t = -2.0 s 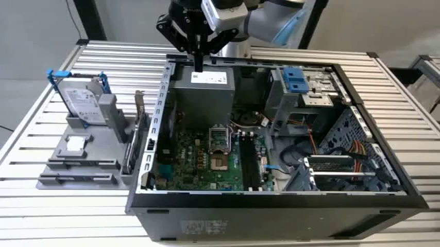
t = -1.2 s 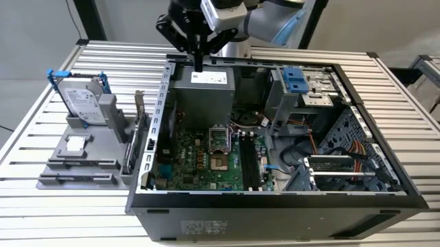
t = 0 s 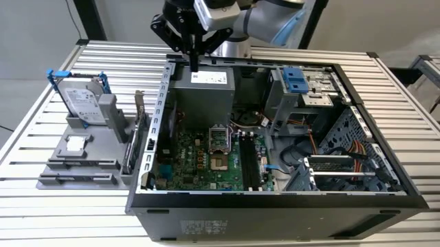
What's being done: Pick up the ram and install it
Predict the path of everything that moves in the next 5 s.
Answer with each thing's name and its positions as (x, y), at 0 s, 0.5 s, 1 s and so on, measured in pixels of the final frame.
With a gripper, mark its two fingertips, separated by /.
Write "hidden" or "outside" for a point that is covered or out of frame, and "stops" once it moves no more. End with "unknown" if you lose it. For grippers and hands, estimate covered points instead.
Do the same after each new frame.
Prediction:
gripper: (195, 69)/(195, 69) (193, 68)/(193, 68) (191, 68)/(191, 68) (189, 68)/(189, 68) (187, 68)/(187, 68) (186, 68)/(186, 68) (184, 68)/(184, 68) (182, 68)/(182, 68) (181, 68)/(181, 68) (179, 68)/(179, 68) (177, 68)/(177, 68)

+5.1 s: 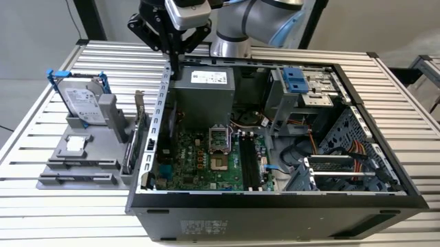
gripper: (176, 68)/(176, 68) (174, 68)/(174, 68) (172, 68)/(172, 68) (170, 68)/(170, 68) (169, 68)/(169, 68) (167, 68)/(167, 68) (165, 68)/(165, 68) (163, 68)/(163, 68) (162, 68)/(162, 68) stops

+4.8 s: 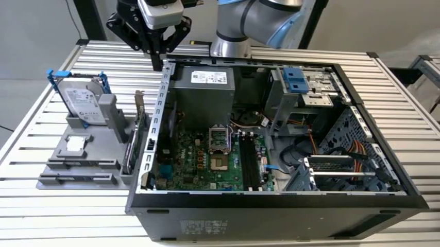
gripper: (159, 68)/(159, 68) (158, 67)/(158, 67) (156, 67)/(156, 67) (154, 67)/(154, 67) (153, 67)/(153, 67) (151, 67)/(151, 67) (149, 67)/(149, 67) (147, 67)/(147, 67) (145, 67)/(145, 67) (143, 67)/(143, 67) (141, 67)/(141, 67)

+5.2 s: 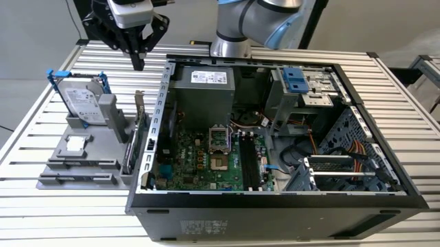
gripper: (140, 67)/(140, 67) (139, 67)/(139, 67) (137, 67)/(137, 67) (136, 67)/(136, 67) (133, 67)/(133, 67) (131, 67)/(131, 67) (129, 67)/(129, 67) (127, 67)/(127, 67) (125, 67)/(125, 67) (123, 67)/(123, 67) (121, 66)/(121, 66)

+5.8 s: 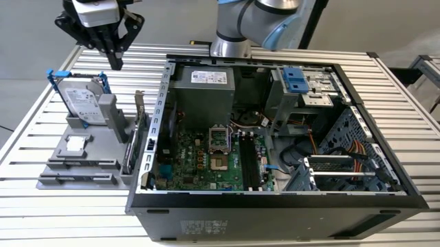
gripper: (119, 66)/(119, 66) (117, 66)/(117, 66) (114, 66)/(114, 66) (112, 66)/(112, 66) (110, 66)/(110, 66) (108, 66)/(108, 66) (106, 66)/(106, 66) (104, 66)/(104, 66) (103, 66)/(103, 66) (101, 66)/(101, 66) (99, 66)/(99, 66)

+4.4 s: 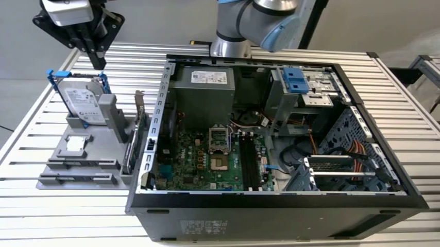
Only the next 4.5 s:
gripper: (101, 66)/(101, 66) (99, 66)/(99, 66) (97, 66)/(97, 66) (95, 66)/(95, 66) (93, 66)/(93, 66) (91, 66)/(91, 66) (88, 66)/(88, 66) (86, 65)/(86, 65) (83, 65)/(83, 65) (81, 65)/(81, 65)

